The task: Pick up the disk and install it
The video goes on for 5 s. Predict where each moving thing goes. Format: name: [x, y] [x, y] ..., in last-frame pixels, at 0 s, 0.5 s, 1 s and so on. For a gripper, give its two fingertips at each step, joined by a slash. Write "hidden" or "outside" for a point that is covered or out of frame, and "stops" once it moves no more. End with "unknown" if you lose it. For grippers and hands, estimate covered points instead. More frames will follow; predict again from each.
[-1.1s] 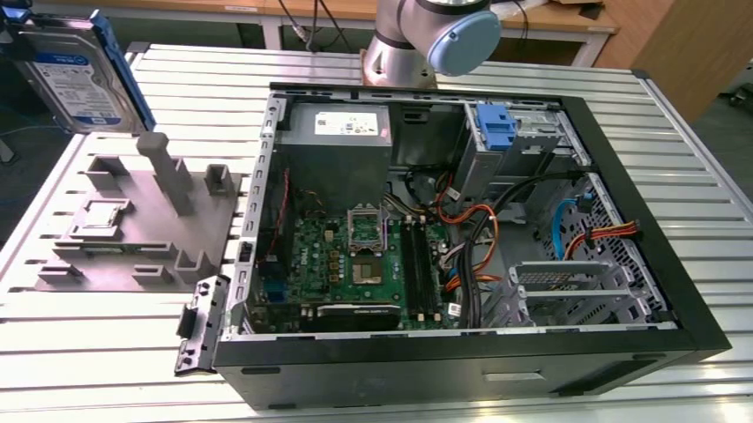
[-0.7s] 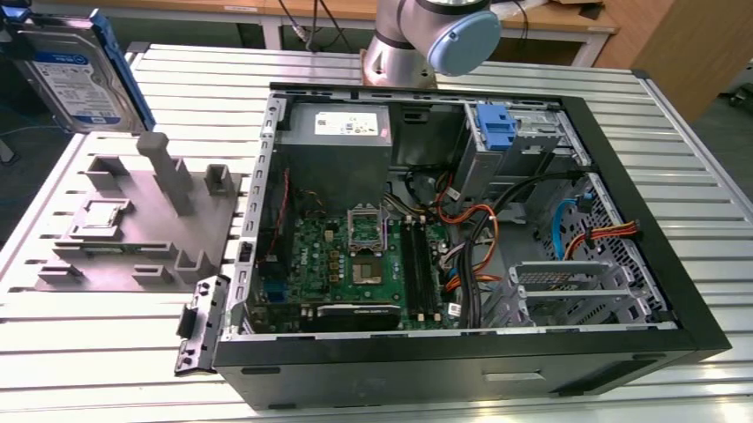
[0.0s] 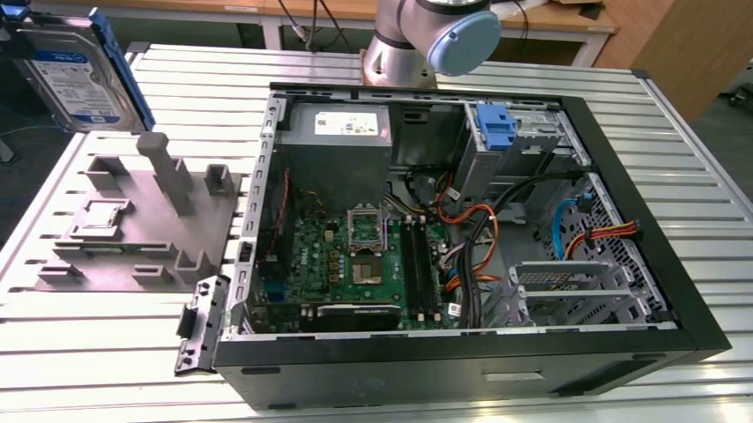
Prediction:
hard disk in blue caddy: [77, 73] [76, 72] [75, 71] [74, 70] [73, 69] [72, 67] [71, 65] [70, 63] [69, 60] stops
gripper: [35, 42]/[22, 57] [35, 41]/[22, 56] [34, 41]/[21, 55] [33, 39]/[20, 54] [32, 37]/[19, 52] [30, 35]/[17, 49] [29, 33]/[16, 48] [27, 29]/[13, 44] [24, 25]/[10, 39] stops

